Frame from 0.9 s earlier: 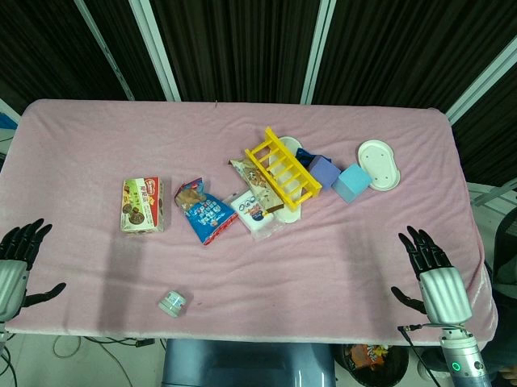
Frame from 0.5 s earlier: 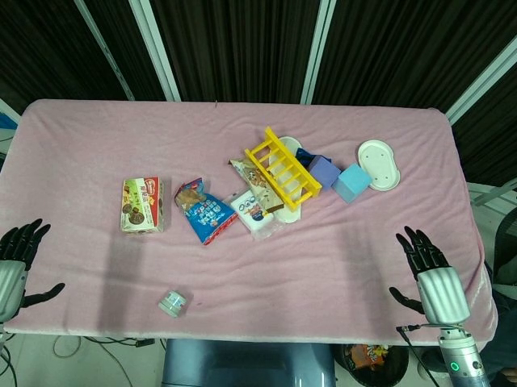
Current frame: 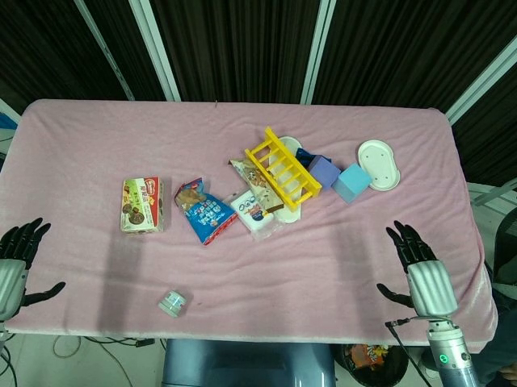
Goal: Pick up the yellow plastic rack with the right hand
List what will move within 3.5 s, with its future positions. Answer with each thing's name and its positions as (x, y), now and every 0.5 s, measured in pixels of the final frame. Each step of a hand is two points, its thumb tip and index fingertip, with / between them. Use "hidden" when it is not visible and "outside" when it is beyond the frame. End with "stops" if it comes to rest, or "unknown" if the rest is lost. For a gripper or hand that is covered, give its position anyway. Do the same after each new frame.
yellow plastic rack: (283, 169) (283, 169) (283, 169) (282, 169) (283, 168) (284, 174) (267, 169) (267, 170)
beige snack packet: (258, 184) (258, 184) (258, 184) (258, 184) (258, 184) (256, 185) (249, 188) (245, 189)
right robot hand: (377, 285)/(386, 227) (314, 243)/(314, 186) (280, 205)/(276, 151) (280, 181)/(279, 133) (287, 173)/(287, 136) (290, 172)/(291, 147) (278, 167)/(277, 145) (279, 170)/(283, 149)

